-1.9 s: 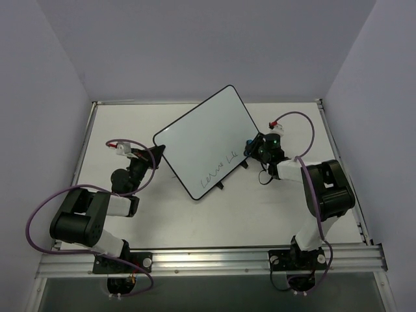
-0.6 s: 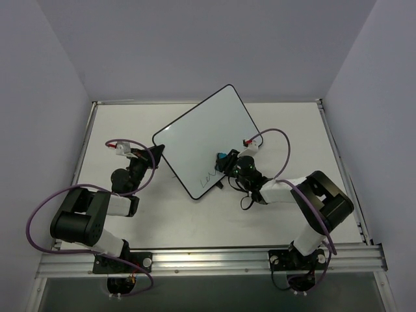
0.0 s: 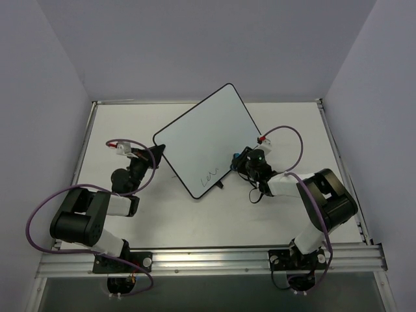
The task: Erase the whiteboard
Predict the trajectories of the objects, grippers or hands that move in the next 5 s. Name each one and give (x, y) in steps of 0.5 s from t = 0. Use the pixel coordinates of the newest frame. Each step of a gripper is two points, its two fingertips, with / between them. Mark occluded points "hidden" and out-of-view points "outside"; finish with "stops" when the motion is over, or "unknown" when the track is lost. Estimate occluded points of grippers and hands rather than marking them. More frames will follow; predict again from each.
blue bone-shaped eraser: (235, 162) (230, 159) (212, 162) (199, 174) (201, 179) (207, 174) (215, 164) (224, 158) (211, 153) (188, 153) (174, 151)
robot's right gripper: (234, 161)/(237, 162) (229, 159)/(232, 160) (207, 160)/(211, 160) (193, 177)/(197, 176) (196, 180)/(200, 180) (203, 178)/(206, 178) (212, 163)/(216, 164) (222, 157)/(226, 158) (210, 154)/(214, 154) (182, 156)/(186, 155) (170, 154)/(174, 153)

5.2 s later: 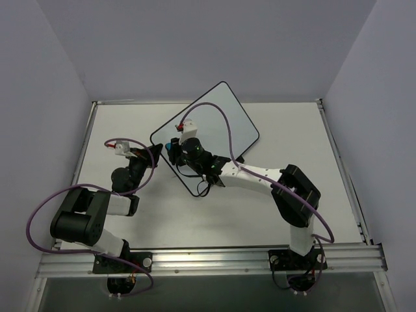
blue bone-shaped eraser: (171, 150) (206, 140) (254, 142) (266, 185) (267, 190) stops
robot's left gripper: (160, 144)/(161, 144) (162, 144)/(163, 144) (163, 144)/(164, 144) (164, 144)/(164, 144) (164, 144)/(164, 144) (164, 143)/(164, 143) (165, 140)/(166, 140) (164, 139)/(164, 139) (160, 145)/(162, 145) (160, 146)/(164, 146) (166, 154)/(172, 155)
robot's right gripper: (169, 152)/(173, 151) (202, 141)/(206, 141) (252, 147)/(256, 147) (264, 185)/(268, 186) (264, 189)/(269, 190) (264, 189)/(272, 191) (263, 173)/(276, 178) (269, 159)/(283, 163) stops

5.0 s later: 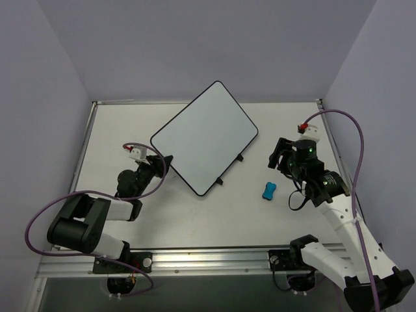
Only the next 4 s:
robot's left gripper: (166, 154)/(172, 155) (166, 157)/(175, 159) (163, 159)/(177, 161) (156, 156)/(174, 160) (128, 158)/(149, 153) (64, 178)/(93, 165) (70, 179)/(100, 171) (73, 177)/(101, 168) unknown
robot's right gripper: (271, 158)/(286, 162) (271, 157)/(286, 160) (272, 157)/(286, 160) (271, 156)/(289, 160) (277, 154)/(302, 159) (317, 151)/(349, 157) (319, 157)/(352, 163) (315, 150)/(347, 157) unknown

